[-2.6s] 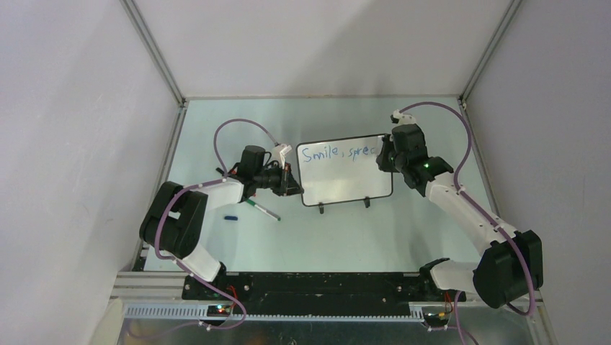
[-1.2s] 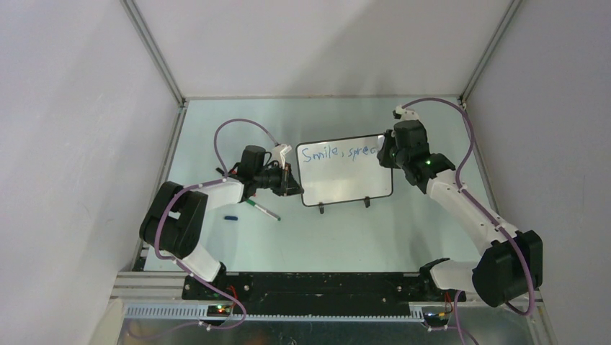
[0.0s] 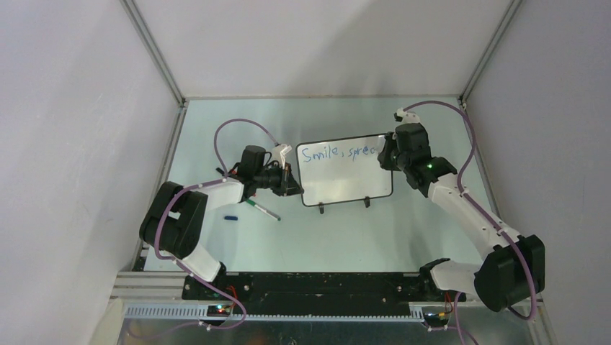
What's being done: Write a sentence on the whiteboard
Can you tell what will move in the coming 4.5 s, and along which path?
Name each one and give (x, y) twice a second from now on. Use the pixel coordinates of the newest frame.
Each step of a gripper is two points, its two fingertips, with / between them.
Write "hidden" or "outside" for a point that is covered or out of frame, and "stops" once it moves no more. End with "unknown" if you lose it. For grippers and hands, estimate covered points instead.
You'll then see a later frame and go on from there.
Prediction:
blue-ink marker: (381, 151) (382, 151) (381, 151) (381, 151) (384, 152) (388, 154) (389, 161) (392, 163) hidden hidden
robot's right gripper: (381, 157)/(382, 157) (381, 155)/(382, 156) (381, 156)/(382, 156) (381, 157)/(382, 157) (382, 160)/(384, 160) (388, 152)/(389, 152) (387, 164)/(388, 164) (385, 163)/(386, 163) (419, 154)/(420, 154) (400, 164)/(401, 165)

